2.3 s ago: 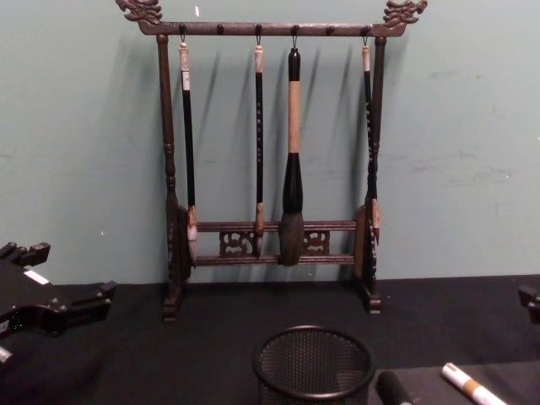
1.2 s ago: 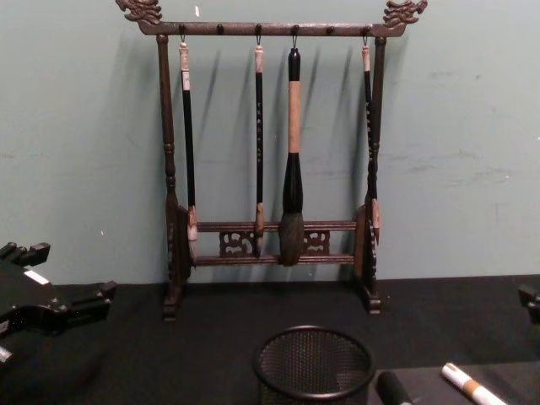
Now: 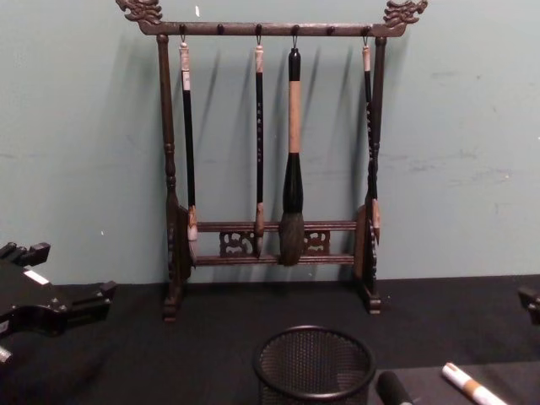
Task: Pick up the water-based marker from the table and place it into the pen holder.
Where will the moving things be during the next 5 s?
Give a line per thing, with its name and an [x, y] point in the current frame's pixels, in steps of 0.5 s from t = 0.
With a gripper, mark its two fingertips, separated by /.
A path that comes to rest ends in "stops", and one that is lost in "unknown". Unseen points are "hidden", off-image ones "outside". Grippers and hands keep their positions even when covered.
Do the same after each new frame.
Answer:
white marker with tan band: [499, 403] [499, 403] [499, 403] [499, 403] [499, 403] [499, 403] [499, 403] [499, 403] [499, 403] [497, 394] [486, 339]
robot's right gripper: [528, 295]/outside [509, 306]/outside [472, 347]/[522, 316] [454, 382]/[502, 351] [451, 403]/[498, 370] outside/[506, 378] outside/[507, 379] outside/[502, 381] [478, 400]/[492, 390] [481, 395]/[490, 389] [467, 316]/[476, 312]

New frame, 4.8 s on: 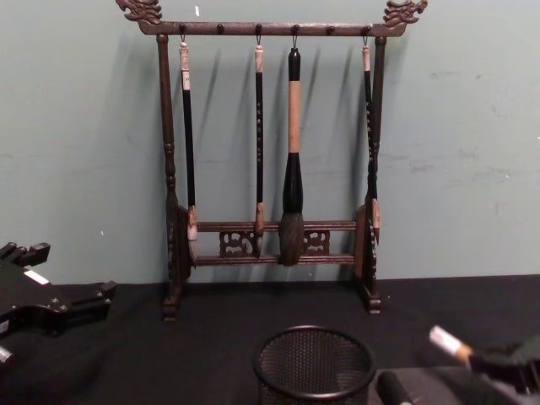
white marker with tan band: [495, 377] [466, 282] [391, 211] [321, 215] [296, 255] [291, 275] [289, 305] [300, 376] stops
robot's right gripper: [478, 363]/[486, 358] [450, 257]/[459, 253] [379, 172]/[389, 169] [302, 187]/[312, 183] [281, 227]/[291, 223] [272, 251]/[282, 247] [268, 253]/[283, 246] [252, 257]/[293, 238] [310, 194]/[364, 177] [408, 255]/[464, 234] [403, 352]/[456, 321]

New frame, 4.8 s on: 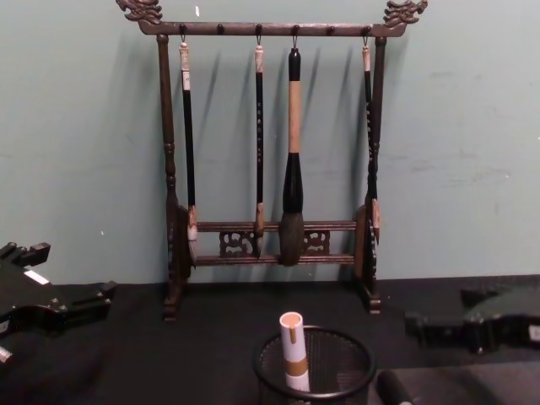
black and grey marker: [410, 403] [410, 403] [410, 403] [410, 403] [410, 403] [410, 403] [408, 403] [413, 322] [377, 248] [328, 241] [303, 271]
robot's right gripper: [411, 323]/[465, 296] [387, 384]/[439, 350] outside/[421, 373] outside/[420, 378] outside/[419, 378] [378, 403]/[408, 385] [389, 399]/[402, 390] [383, 316]/[396, 309] [358, 187]/[372, 185] [288, 197]/[302, 195] [271, 226]/[285, 224]

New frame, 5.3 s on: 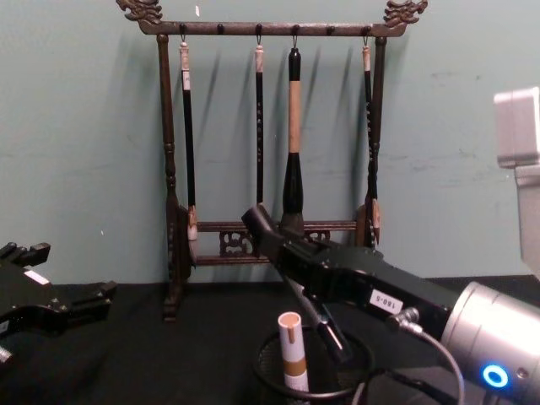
white marker with tan band: [296, 380] [295, 380] [285, 377] stops
black and grey marker: [300, 285] [298, 294] [307, 367] [302, 383] [294, 380] stops
robot's right gripper: [267, 240]/[281, 238] [265, 252]/[279, 249] [253, 252]/[284, 246] [243, 252]/[298, 241] [348, 188]/[404, 180] [446, 242]/[509, 217] [440, 292]/[499, 258] stops

